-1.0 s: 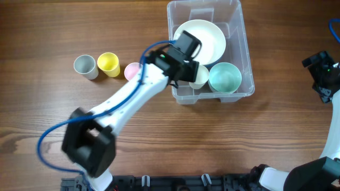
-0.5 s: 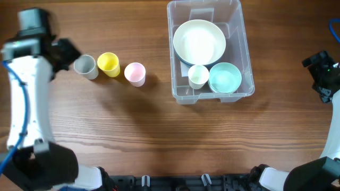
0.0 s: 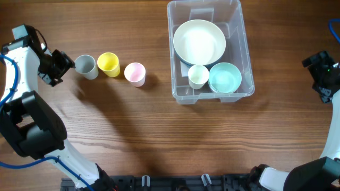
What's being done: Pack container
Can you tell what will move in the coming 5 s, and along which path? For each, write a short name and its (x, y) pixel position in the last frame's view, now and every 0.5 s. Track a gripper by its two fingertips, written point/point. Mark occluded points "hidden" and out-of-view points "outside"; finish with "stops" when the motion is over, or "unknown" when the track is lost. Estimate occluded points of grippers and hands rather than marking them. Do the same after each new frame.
gray cup: (86, 67) (87, 67) (84, 71) (126, 49) (196, 64) (197, 68) (198, 72) stops
yellow cup: (109, 65) (109, 65) (109, 65) (109, 65) (108, 66) (107, 68) (106, 70) (137, 67) (199, 61) (199, 72) (199, 72)
robot's left gripper: (63, 80)/(75, 68) (73, 71)/(87, 62) (78, 73)/(79, 73) (141, 39)/(142, 39) (189, 64)/(189, 64) (105, 55)/(133, 50) (94, 74)/(106, 68) (90, 58)/(90, 58) (193, 63)/(193, 63) (117, 60)/(145, 56) (122, 77)/(129, 75)

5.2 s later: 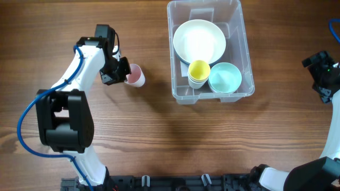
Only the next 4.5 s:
pink cup: (134, 75) (193, 56) (199, 70) stops
robot's left gripper: (126, 80)/(126, 80) (183, 53)/(183, 53) (160, 51)/(187, 56) (120, 37)/(154, 36) (57, 60)/(95, 51) (91, 107)/(118, 103) (99, 118)/(124, 115) stops
robot's right gripper: (308, 62)/(322, 87) (308, 62)/(322, 87) (308, 62)/(322, 87) (308, 62)/(322, 87) (308, 62)/(322, 87) (308, 62)/(322, 87) (308, 62)/(322, 87) (308, 62)/(322, 87) (304, 67)/(328, 89) (260, 100)/(281, 111)

